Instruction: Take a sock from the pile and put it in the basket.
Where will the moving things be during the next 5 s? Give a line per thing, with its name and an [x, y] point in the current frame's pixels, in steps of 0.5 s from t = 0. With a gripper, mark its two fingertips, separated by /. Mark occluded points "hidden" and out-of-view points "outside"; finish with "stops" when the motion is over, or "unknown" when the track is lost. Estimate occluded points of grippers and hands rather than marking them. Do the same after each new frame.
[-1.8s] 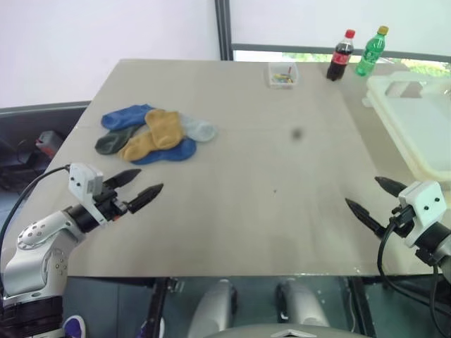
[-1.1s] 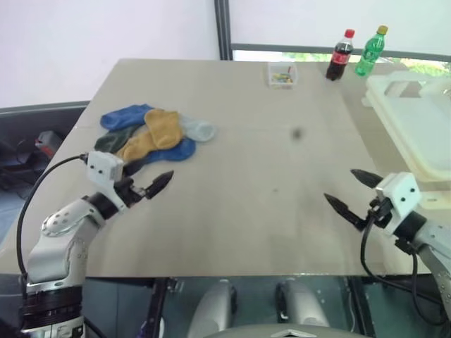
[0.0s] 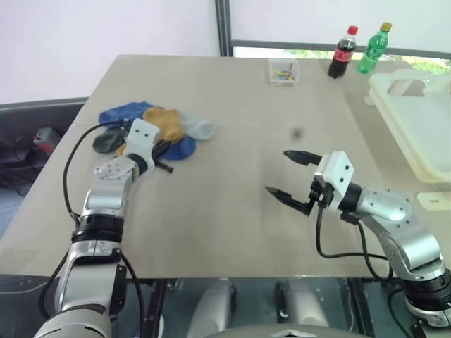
mustard yellow sock: [163, 125] [214, 150] [264, 175] [298, 183] [301, 188] [289, 189] [258, 195] [227, 187] [253, 188] [281, 198] [308, 207]
mustard yellow sock: [147, 142] [153, 144] [159, 145] [160, 145] [162, 144] [160, 145] [160, 145] [165, 143] stops
blue sock: [166, 151] [169, 154] [173, 156] [173, 156] [175, 155] [173, 156] [173, 156] [177, 154] stops
left gripper: [162, 137]/[168, 141] [220, 163]/[224, 165] [278, 188]/[280, 190] [307, 192]/[309, 195] [302, 174]/[304, 176] [283, 166]/[284, 168] [243, 172]/[245, 174] [223, 173]/[225, 175] [263, 176]/[266, 179] [266, 177]/[272, 186] [268, 177]/[278, 192]
right gripper: [283, 152]/[264, 186] [301, 155]/[279, 187] [319, 158]/[294, 187] [345, 179]/[318, 205] [349, 191]/[321, 216] [346, 196]/[318, 220] [335, 196]/[309, 222] [322, 197]/[301, 226] [326, 198]/[305, 229] [335, 197]/[312, 224] [344, 196]/[319, 219]

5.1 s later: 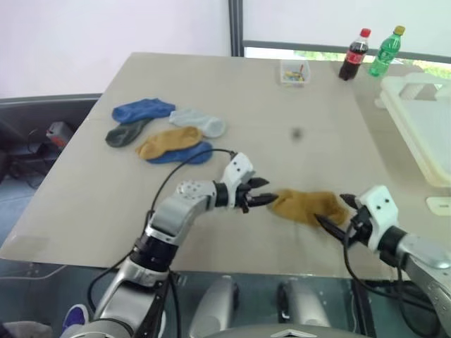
mustard yellow sock: [309, 207] [300, 204] [290, 200] [292, 203] stops
mustard yellow sock: [168, 142] [166, 143] [163, 144] [161, 144] [162, 144] [163, 143] [162, 143] [157, 146] [153, 150] [146, 146] [163, 144]
blue sock: [181, 153] [179, 154] [176, 154] [174, 155] [175, 154] [176, 154] [175, 154] [167, 156] [163, 159] [156, 156] [171, 155]
left gripper: [270, 182]/[279, 196] [262, 185]/[268, 193] [255, 188]/[257, 190] [234, 182]/[244, 191] [162, 158]/[178, 167] [167, 144]/[184, 150] [174, 137]/[193, 142] [178, 137]/[189, 139] [180, 143]/[184, 144] [171, 140]/[175, 142] [187, 139]/[197, 142]
right gripper: [340, 195]/[314, 214] [329, 197]/[315, 208] [319, 199]/[316, 201] [333, 184]/[317, 196] [313, 168]/[294, 196] [299, 164]/[281, 195] [299, 163]/[281, 194] [300, 162]/[282, 192] [301, 161]/[282, 191] [302, 163]/[283, 193] [302, 165]/[283, 194]

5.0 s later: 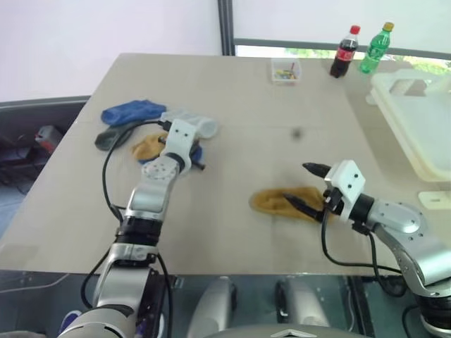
mustard yellow sock: [163, 144] [163, 144] [163, 144] [163, 144] [163, 144] [163, 144] [163, 144] [168, 144] [175, 144] [171, 145] [150, 153]
blue sock: [171, 155] [173, 157] [173, 157] [173, 157] [173, 157] [173, 157] [173, 157] [178, 158] [183, 159] [183, 159] [171, 158]
left gripper: [187, 139]/[197, 142] [183, 127]/[203, 130] [184, 130]/[204, 131] [184, 132]/[205, 133] [190, 137]/[195, 138] [190, 135]/[194, 136] [184, 137]/[205, 140] [190, 137]/[202, 139] [201, 139]/[205, 141] [194, 143]/[205, 148] [167, 146]/[173, 149]

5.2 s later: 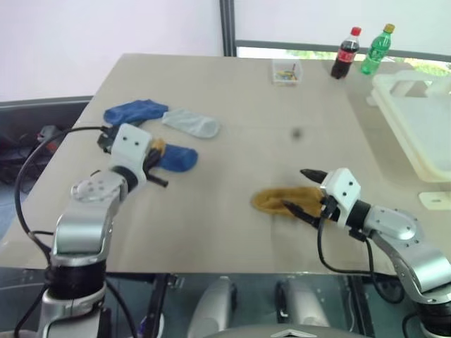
mustard yellow sock: [141, 156] [171, 190] [173, 188] [198, 189] [252, 176] [287, 167] [282, 167] [285, 166] [257, 145] [214, 113] [251, 128]
blue sock: [167, 157] [179, 165] [161, 166] [163, 166] [168, 166] [165, 167] [162, 169] [167, 167] stops
left gripper: [156, 148]/[160, 150] [200, 195]/[202, 197] [199, 172]/[201, 174] [226, 182]/[228, 184] [279, 166]/[281, 169] [309, 158]/[313, 163] [276, 145]/[288, 159] [264, 158]/[268, 162] [244, 136]/[245, 138] [218, 97]/[219, 99] [255, 112]/[259, 117]
right gripper: [300, 170]/[281, 201] [300, 174]/[283, 205] [308, 175]/[287, 203] [310, 174]/[288, 202] [314, 172]/[292, 200] [321, 171]/[299, 197] [322, 169]/[303, 187] [313, 170]/[308, 175] [316, 169]/[309, 177] [323, 169]/[309, 184] [329, 166]/[313, 179]

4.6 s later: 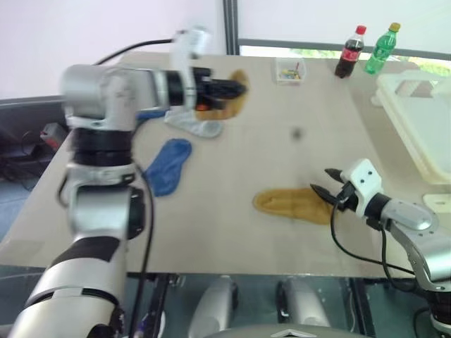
mustard yellow sock: [294, 204] [297, 205] [300, 206] [298, 206] [297, 206] [297, 206] [297, 206] [297, 206] [300, 206] [307, 208] [320, 211]
mustard yellow sock: [225, 101] [258, 135] [290, 169] [293, 166] [295, 169] [296, 195] [297, 205] [296, 206] [299, 206] [307, 206] [320, 208]
left gripper: [245, 87]/[247, 90] [257, 118]/[263, 124] [269, 149]/[278, 158] [270, 159]/[275, 164] [271, 166]/[273, 169] [268, 188]/[271, 191] [264, 186]/[272, 195] [246, 175]/[259, 192] [260, 185]/[276, 201] [284, 192]/[296, 202] [320, 191]/[322, 194]
right gripper: [324, 170]/[310, 184] [330, 165]/[314, 177] [336, 161]/[319, 170] [327, 157]/[317, 163] [325, 161]/[321, 163] [330, 192]/[325, 194] [331, 204]/[325, 208] [330, 193]/[324, 199] [321, 203]/[316, 207] [317, 209]/[313, 212] [326, 213]/[322, 215]

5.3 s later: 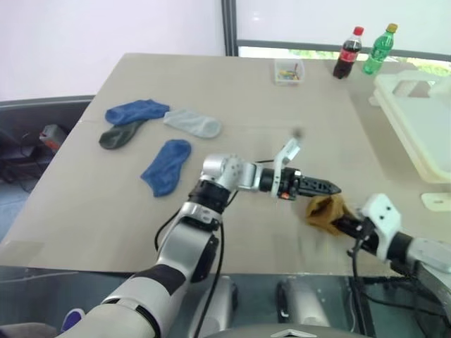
mustard yellow sock: [328, 215] [330, 217] [329, 214] [324, 214] [317, 213] [309, 211] [315, 211] [321, 211] [341, 214] [347, 218] [350, 219]
mustard yellow sock: [328, 212] [330, 215] [329, 212] [324, 212] [317, 211] [309, 210] [315, 210] [321, 209] [341, 213] [347, 216] [350, 218]
left gripper: [339, 189]/[341, 192] [352, 200]/[354, 203] [347, 190]/[350, 193] [329, 196]/[332, 199] [304, 205]/[306, 208] [279, 214]/[281, 217] [292, 210]/[296, 219] [304, 201]/[311, 218] [342, 215]/[345, 220] [331, 205]/[336, 224] [324, 190]/[328, 218]
right gripper: [334, 219]/[330, 222] [350, 220]/[347, 223] [331, 201]/[328, 204] [325, 205]/[322, 207] [323, 209]/[320, 211] [321, 213]/[319, 215] [324, 212]/[321, 215] [327, 212]/[323, 215] [333, 215]/[329, 218] [346, 198]/[327, 209] [356, 200]/[329, 213]

